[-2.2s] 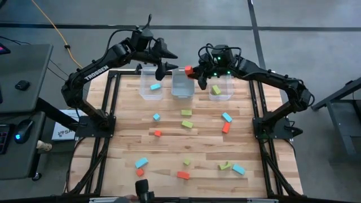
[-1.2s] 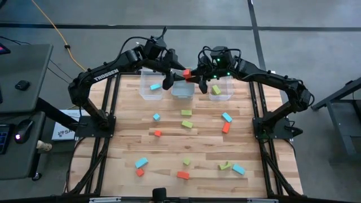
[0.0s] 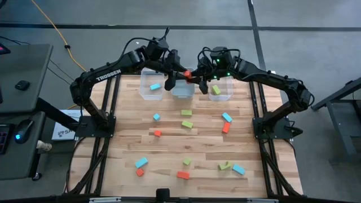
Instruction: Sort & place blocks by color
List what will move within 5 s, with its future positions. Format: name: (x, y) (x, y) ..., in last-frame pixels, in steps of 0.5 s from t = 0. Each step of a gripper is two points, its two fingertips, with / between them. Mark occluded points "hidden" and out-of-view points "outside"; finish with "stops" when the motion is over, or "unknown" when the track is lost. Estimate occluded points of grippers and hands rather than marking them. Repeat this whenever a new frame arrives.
short red block: (188, 76) (187, 75) (186, 75) (184, 74) (184, 81) stops
robot's left gripper: (188, 74)/(188, 77) (187, 72)/(187, 75) (183, 66)/(183, 68) (184, 73)/(185, 76) (184, 81)/(184, 83) (183, 82)/(183, 84) (182, 80)/(182, 84) (182, 77)/(183, 81) (177, 67)/(178, 72) (171, 60)/(173, 65) (162, 72)/(163, 77)
robot's right gripper: (187, 80)/(188, 76) (187, 79)/(190, 70) (191, 74)/(195, 65) (195, 71)/(200, 63) (195, 72)/(200, 64) (195, 72)/(200, 65) (195, 72)/(200, 65) (195, 72)/(200, 65) (201, 83)/(206, 76) (206, 98)/(211, 91) (208, 107)/(212, 99)

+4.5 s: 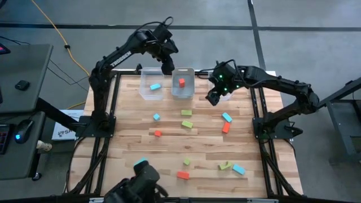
robot's left gripper: (171, 60)/(173, 65) (162, 72)/(163, 77) (166, 80)/(167, 86) (169, 85)/(169, 91) (172, 93)/(172, 99) (172, 96)/(173, 102) (172, 97)/(173, 103) (172, 97)/(173, 103) (172, 97)/(173, 103) (173, 97)/(173, 103) (171, 90)/(171, 97)
robot's right gripper: (206, 98)/(211, 91) (208, 107)/(212, 99) (218, 125)/(219, 116) (224, 147)/(223, 136) (227, 165)/(224, 154) (225, 173)/(223, 161) (226, 174)/(224, 163) (225, 172)/(224, 164) (224, 171)/(223, 165) (221, 166)/(221, 165) (212, 151)/(213, 150)

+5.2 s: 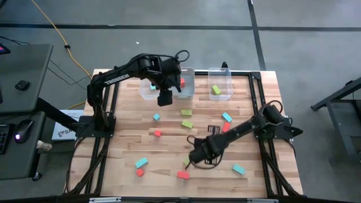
robot's left gripper: (170, 89)/(171, 95) (169, 85)/(170, 92) (169, 83)/(170, 90) (169, 83)/(170, 90) (169, 83)/(170, 90) (169, 83)/(170, 90) (169, 83)/(170, 90) (169, 83)/(170, 90) (171, 83)/(172, 89) (164, 81)/(167, 88) (165, 91)/(168, 99)
robot's right gripper: (211, 143)/(211, 142) (212, 108)/(212, 107) (214, 83)/(214, 82) (215, 70)/(216, 70) (217, 78)/(218, 77) (218, 83)/(218, 82) (217, 83)/(217, 82) (216, 84)/(217, 82) (216, 82)/(218, 80) (214, 73)/(216, 71) (213, 63)/(215, 60)

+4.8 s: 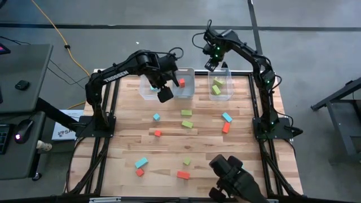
robot's left gripper: (163, 87)/(167, 95) (158, 101)/(161, 109) (147, 117)/(151, 125) (142, 135)/(146, 143) (143, 151)/(147, 158) (140, 156)/(144, 163) (141, 158)/(145, 166) (142, 161)/(144, 164) (145, 160)/(146, 162) (156, 141)/(157, 143) (161, 112)/(162, 113)
robot's right gripper: (212, 66)/(214, 64) (216, 59)/(218, 56) (216, 61)/(218, 59) (210, 65)/(212, 63) (205, 71)/(206, 69) stops

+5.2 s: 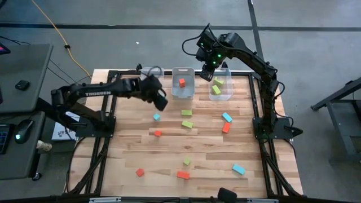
long blue block: hidden hidden (147, 63) hidden hidden (154, 83) stops
robot's left gripper: (162, 99)/(164, 100) (157, 73)/(159, 74) (148, 64)/(150, 65) (150, 65)/(151, 66) (154, 79)/(155, 79) (153, 82)/(155, 83) (153, 83)/(156, 85) (153, 80)/(156, 83) (152, 72)/(155, 75) (150, 69)/(153, 73) (152, 79)/(155, 82)
robot's right gripper: (205, 72)/(206, 69) (203, 71)/(205, 68) (201, 70)/(203, 67) (201, 69)/(203, 67) (201, 69)/(203, 67) (201, 69)/(203, 67) (201, 69)/(204, 67) (199, 80)/(201, 78) (194, 96)/(196, 93) (192, 116)/(194, 113) (189, 137)/(192, 128)

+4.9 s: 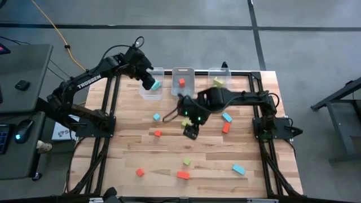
robot's left gripper: (151, 76)/(154, 80) (152, 90)/(154, 94) (146, 94)/(148, 99) stops
robot's right gripper: (189, 132)/(193, 124) (185, 154)/(187, 143) (183, 172)/(183, 161) (183, 183)/(184, 172) (184, 182)/(185, 172) (183, 179)/(185, 171) (183, 176)/(184, 171) (182, 160)/(183, 156) (181, 134)/(181, 129) (181, 102)/(182, 98) (178, 81)/(180, 77)

